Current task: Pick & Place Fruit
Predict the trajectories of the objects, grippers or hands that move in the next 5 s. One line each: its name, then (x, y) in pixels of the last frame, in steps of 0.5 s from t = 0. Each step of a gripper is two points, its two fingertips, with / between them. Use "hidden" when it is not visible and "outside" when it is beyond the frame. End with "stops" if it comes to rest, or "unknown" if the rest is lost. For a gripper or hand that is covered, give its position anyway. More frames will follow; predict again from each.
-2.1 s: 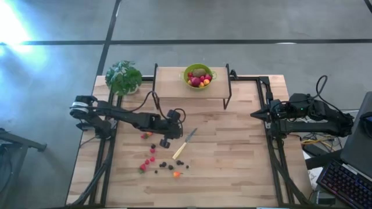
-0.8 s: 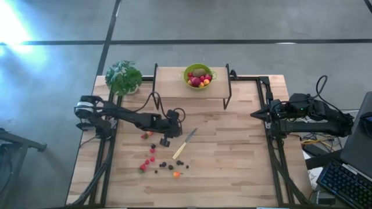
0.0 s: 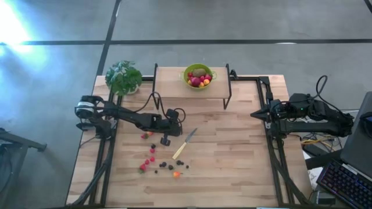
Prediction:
red strawberry: hidden hidden (199, 126) (206, 101) (205, 86) (202, 81) stops
robot's left gripper: (178, 128)/(178, 129) (185, 130)/(185, 130) (201, 125)/(201, 125) (210, 98)/(210, 98) (203, 76)/(203, 76) (203, 76)/(203, 76) (205, 80)/(205, 81) (204, 78)/(205, 81) (200, 80)/(201, 85) (191, 121)/(189, 128) (172, 136)/(169, 145)

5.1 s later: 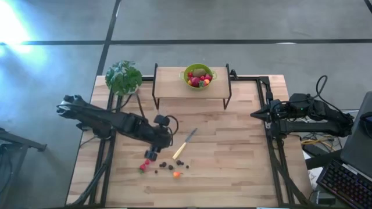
small blueberry: (156, 172) (156, 172) (156, 172) hidden hidden hidden hidden hidden hidden (185, 137) (190, 112)
robot's left gripper: (170, 137)/(167, 146) (163, 149)/(161, 156) (160, 162)/(157, 169) (157, 171)/(155, 177) (158, 169)/(155, 176) (158, 168)/(156, 175) (158, 170)/(157, 173) (158, 170)/(157, 173) (168, 164)/(167, 167) (189, 134)/(189, 137) (203, 101)/(203, 104)

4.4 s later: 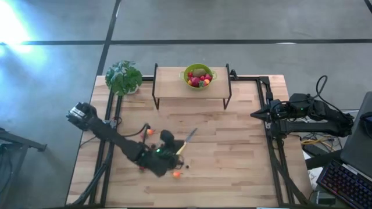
small blueberry: (184, 142) (189, 117) (194, 92) (199, 72) (197, 70) (196, 71) hidden hidden hidden hidden hidden
robot's left gripper: (184, 140)/(184, 142) (201, 108)/(202, 111) (203, 81)/(204, 84) (198, 70)/(200, 72) (196, 68)/(197, 70) (193, 69)/(195, 71) (193, 73)/(194, 75) (191, 71)/(194, 76) (190, 79)/(192, 86) (180, 114)/(179, 121) (171, 144)/(169, 151)

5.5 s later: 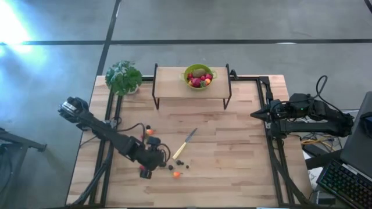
small blueberry: (160, 165) (160, 165) hidden hidden hidden hidden hidden hidden hidden (188, 79) (188, 76)
robot's left gripper: (161, 158)/(159, 165) (161, 161)/(159, 167) (160, 163)/(159, 169) (161, 164)/(160, 169) (161, 164)/(161, 168) (162, 164)/(161, 167) (166, 148)/(166, 151) (179, 119)/(180, 121) (193, 96)/(194, 98) (188, 74)/(189, 76) (187, 75)/(188, 76)

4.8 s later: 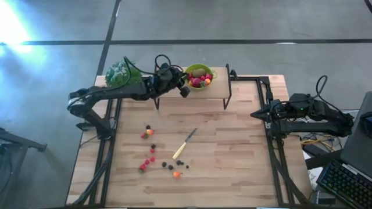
robot's left gripper: (186, 73)/(188, 75) (187, 76)/(189, 78) (187, 78)/(189, 80) (186, 77)/(189, 81) (187, 88)/(188, 92) (176, 132)/(176, 136) (167, 160)/(165, 164) (166, 164)/(164, 168) stops

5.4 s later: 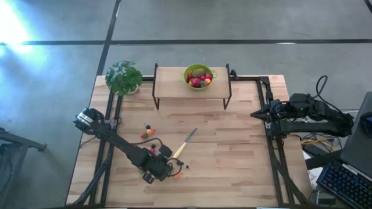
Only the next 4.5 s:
dark blackberry: hidden hidden hidden (191, 121) (196, 98) (194, 81) hidden hidden hidden (191, 76)
robot's left gripper: (166, 164)/(163, 168) (166, 158)/(164, 162) (180, 138)/(180, 141) (194, 121)/(194, 124) (196, 87)/(199, 90) (193, 71)/(195, 74) (191, 73)/(193, 76) (190, 73)/(193, 77) (190, 72)/(194, 79) (192, 107)/(192, 116)

